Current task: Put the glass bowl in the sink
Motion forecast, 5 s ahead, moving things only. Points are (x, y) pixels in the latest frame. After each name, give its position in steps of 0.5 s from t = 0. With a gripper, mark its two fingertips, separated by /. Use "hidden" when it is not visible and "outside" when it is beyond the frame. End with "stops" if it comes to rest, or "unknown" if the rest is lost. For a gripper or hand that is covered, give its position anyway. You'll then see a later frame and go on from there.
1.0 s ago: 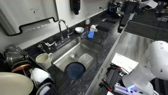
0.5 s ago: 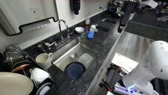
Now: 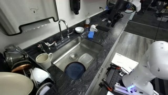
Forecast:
gripper: (111, 26)/(107, 26) (105, 22)/(98, 20) (104, 22)/(96, 20) (98, 28)/(90, 26) (92, 31)/(85, 28) (91, 32)/(85, 30) (90, 32)/(85, 30) (89, 34)/(84, 32) (88, 35)/(84, 33) (87, 34)/(86, 34) (84, 37)/(83, 37)

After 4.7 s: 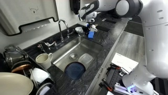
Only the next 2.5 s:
clear glass bowl: (82, 33) (81, 38) (81, 44) (81, 46) stops
gripper: (86, 35)/(86, 35) (83, 40)/(82, 40) (86, 44)/(85, 44) (85, 48)/(85, 48) (86, 46)/(84, 46) (88, 40)/(83, 40)

